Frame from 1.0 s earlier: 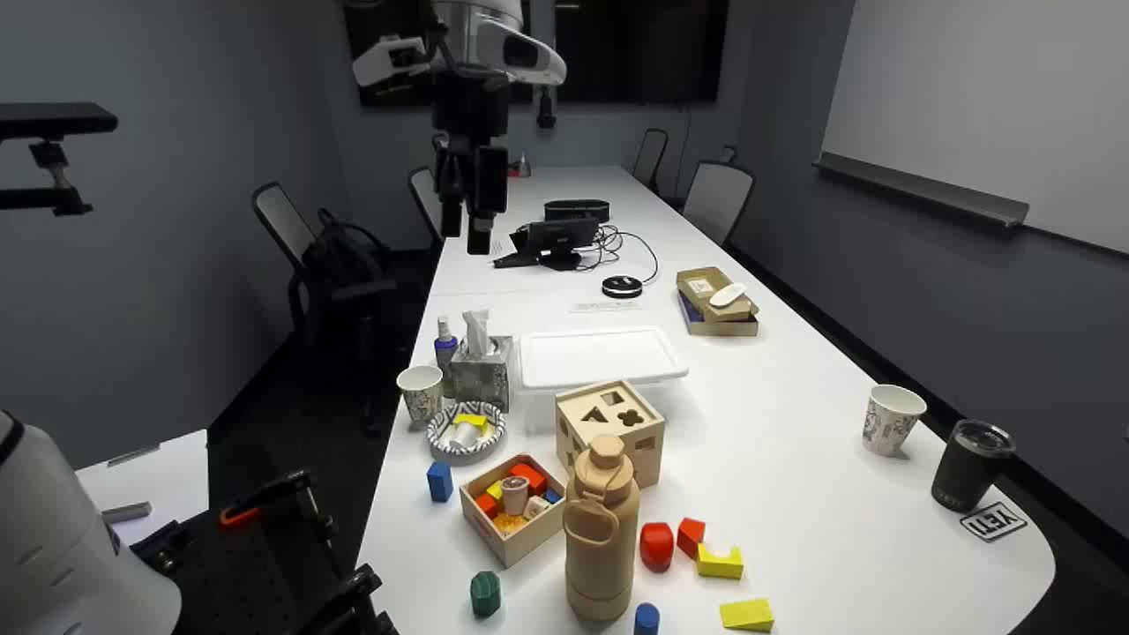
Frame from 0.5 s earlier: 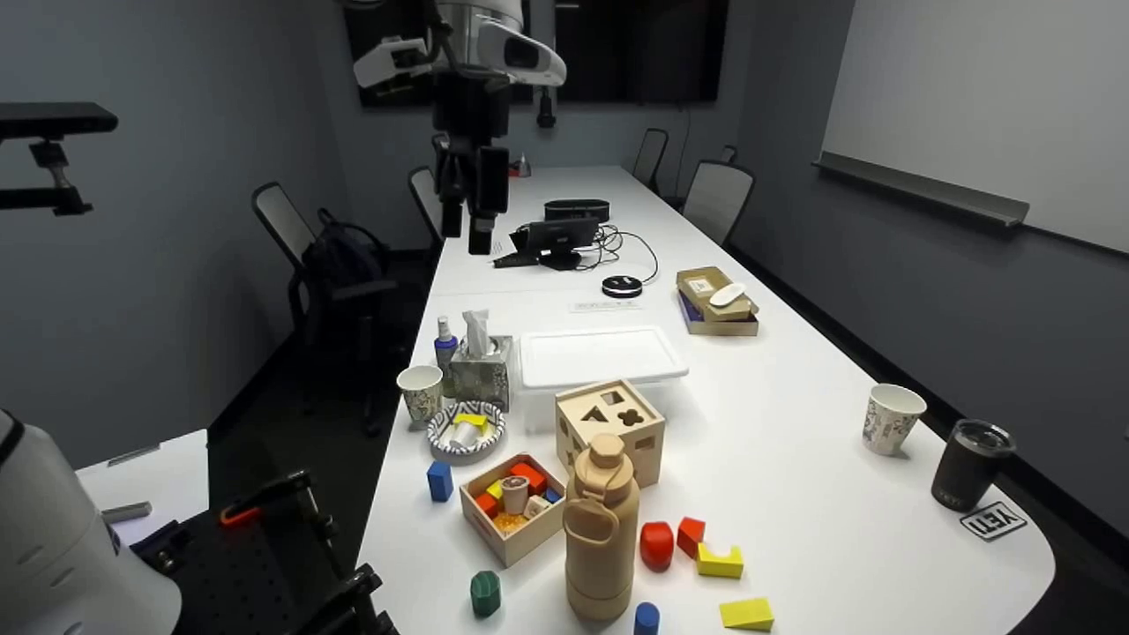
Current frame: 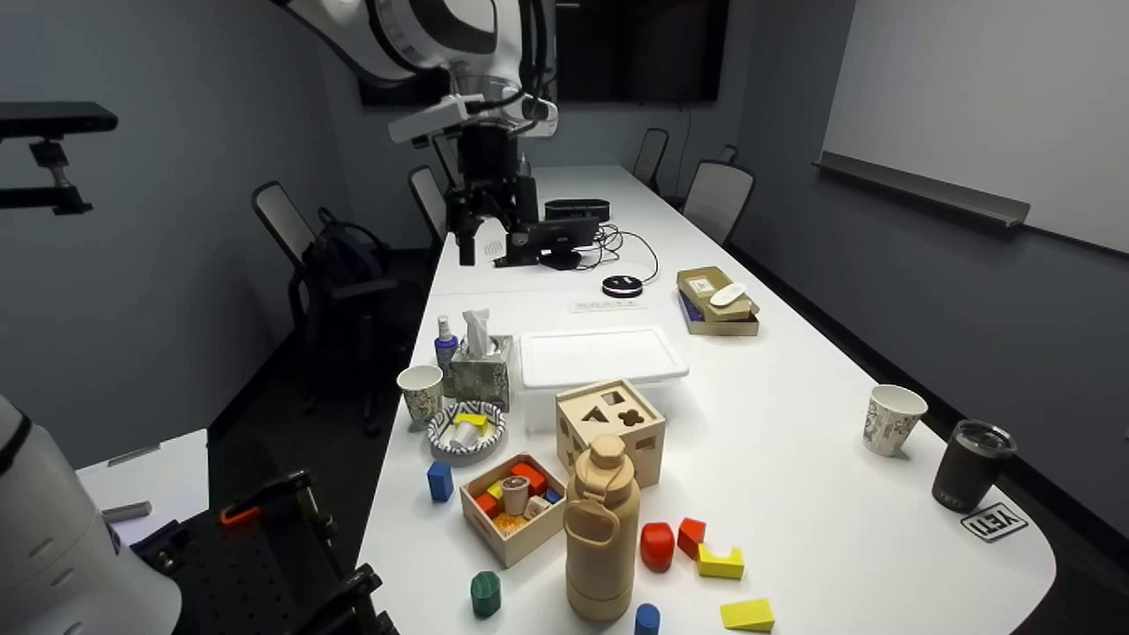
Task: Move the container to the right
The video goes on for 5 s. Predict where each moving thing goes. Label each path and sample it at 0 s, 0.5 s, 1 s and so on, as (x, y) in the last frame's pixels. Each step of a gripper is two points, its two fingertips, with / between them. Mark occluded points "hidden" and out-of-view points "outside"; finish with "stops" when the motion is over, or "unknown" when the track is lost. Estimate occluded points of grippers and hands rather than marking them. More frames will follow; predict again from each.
white plastic container lid: (600, 356) (600, 356) (600, 356) (600, 356) (600, 356) (600, 356) (602, 356) (609, 356) (619, 354) (632, 351) (640, 349)
gripper: (515, 265)/(471, 266) (560, 295)/(508, 300) (570, 310)/(521, 315) (571, 333)/(526, 335) (563, 355)/(521, 356) (562, 361)/(520, 364) (564, 369)/(522, 373) (569, 371)/(528, 375) (580, 369)/(540, 371) (599, 366)/(558, 367) (613, 366)/(573, 367)

